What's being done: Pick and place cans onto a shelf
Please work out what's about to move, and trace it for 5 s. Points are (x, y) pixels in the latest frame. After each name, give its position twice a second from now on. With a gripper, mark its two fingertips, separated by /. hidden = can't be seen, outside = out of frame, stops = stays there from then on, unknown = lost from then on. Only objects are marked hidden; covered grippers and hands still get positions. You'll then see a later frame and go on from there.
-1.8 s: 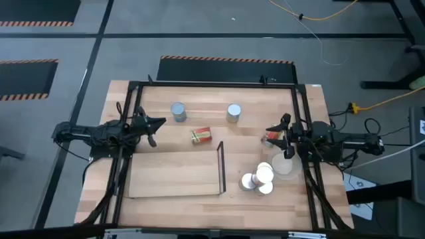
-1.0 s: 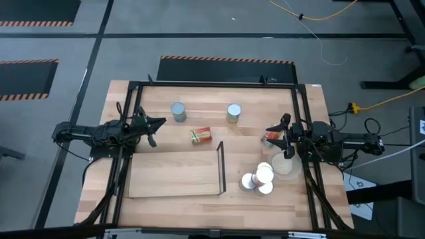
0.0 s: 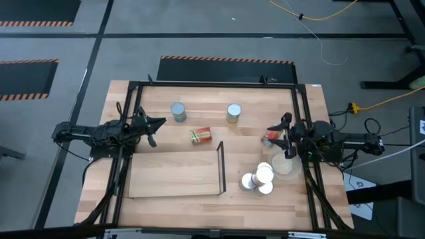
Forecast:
robot's right gripper: (268, 138)/(267, 128) (274, 136)/(273, 125) (276, 137)/(274, 125) (276, 141)/(272, 125) (272, 149)/(266, 130) (274, 164)/(264, 146) (277, 175)/(265, 156) (277, 178)/(265, 160) (273, 179)/(261, 161) (270, 180)/(260, 162) (271, 183)/(261, 165)

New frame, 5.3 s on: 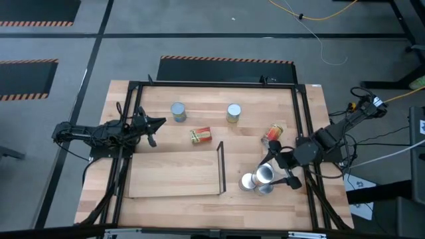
orange-labelled can: (262, 177) (262, 177) (262, 176) (262, 176) (262, 176) (260, 173) (252, 141) (230, 142) (208, 142) (191, 144) (194, 150)
robot's right gripper: (269, 184)/(260, 165) (268, 184)/(259, 165) (266, 185)/(258, 166) (266, 185)/(258, 166) (265, 184)/(258, 167) (263, 179)/(257, 161) (255, 149)/(255, 129) (233, 135)/(233, 116) (202, 142)/(203, 124) (189, 151)/(192, 136) (191, 156)/(194, 141)

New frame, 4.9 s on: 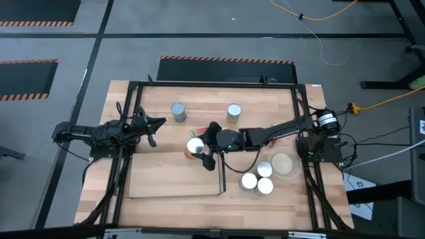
robot's left gripper: (166, 119)/(166, 120) (166, 119)/(166, 120) (166, 119)/(166, 120) (166, 119)/(166, 120) (166, 119)/(166, 120) (165, 118)/(166, 119) (163, 118)/(164, 119) (159, 113)/(159, 117) (174, 111)/(175, 115) (194, 114)/(196, 118) (199, 137)/(201, 140)
robot's right gripper: (191, 155)/(194, 140) (191, 159)/(194, 144) (191, 159)/(194, 144) (191, 159)/(194, 144) (191, 160)/(194, 143) (196, 159)/(198, 139) (236, 161)/(233, 141) (247, 144)/(249, 125) (247, 121)/(253, 106) (247, 118)/(254, 104) (247, 117)/(255, 103)

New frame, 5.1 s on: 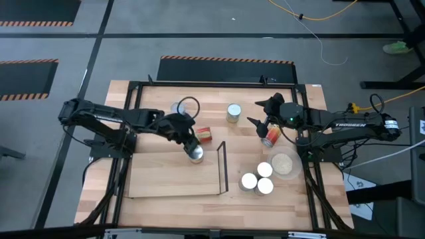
orange-labelled can: (196, 155) (196, 155) (196, 155) (196, 155) (199, 155) (204, 157) (208, 158) (208, 158) stops
robot's left gripper: (198, 141)/(200, 144) (187, 147)/(190, 150) (187, 144)/(190, 146) (189, 146)/(193, 149) (193, 147)/(194, 147) (198, 146)/(198, 146) (201, 150)/(201, 150) (201, 147)/(201, 147) (200, 150)/(200, 150) (200, 150)/(201, 151) (201, 142)/(202, 144)

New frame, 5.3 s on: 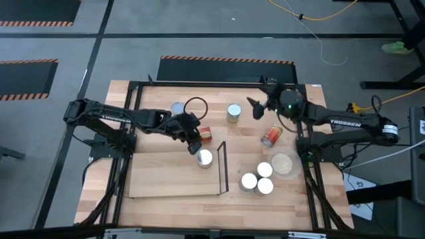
yellow-green-labelled can: (233, 114) (233, 114) (233, 114) (233, 113) (234, 112) (234, 112) (234, 113) (234, 115) (230, 111) (224, 105) (217, 115)
robot's left gripper: (202, 137)/(203, 139) (202, 136)/(203, 138) (202, 136)/(203, 138) (202, 136)/(203, 138) (202, 136)/(203, 138) (202, 136)/(203, 138) (202, 136)/(203, 138) (202, 136)/(203, 138) (202, 137)/(203, 139) (201, 138)/(202, 139) (192, 128)/(193, 129)
robot's right gripper: (247, 97)/(258, 87) (240, 103)/(250, 95) (237, 106)/(247, 98) (237, 108)/(246, 101) (238, 106)/(244, 102) (239, 105)/(243, 102) (238, 107)/(241, 104) (239, 107)/(239, 106) (237, 107)/(238, 107) (231, 97)/(231, 97) (218, 94)/(218, 94)

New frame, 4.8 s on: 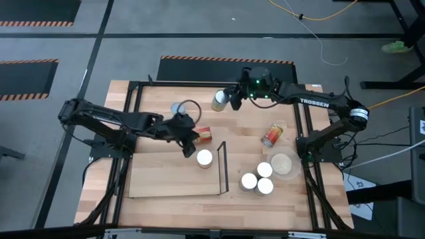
yellow-green-labelled can: (220, 101) (212, 136) (205, 168) (202, 186) (203, 186) (204, 184) (203, 184) stops
robot's left gripper: (199, 134)/(200, 135) (176, 125)/(177, 125) (171, 125)/(171, 126) stops
robot's right gripper: (224, 90)/(224, 90) (211, 116)/(211, 116) (209, 160)/(209, 160) (201, 175)/(201, 175) (202, 175)/(202, 175) (203, 173)/(203, 173) (200, 175)/(200, 175) stops

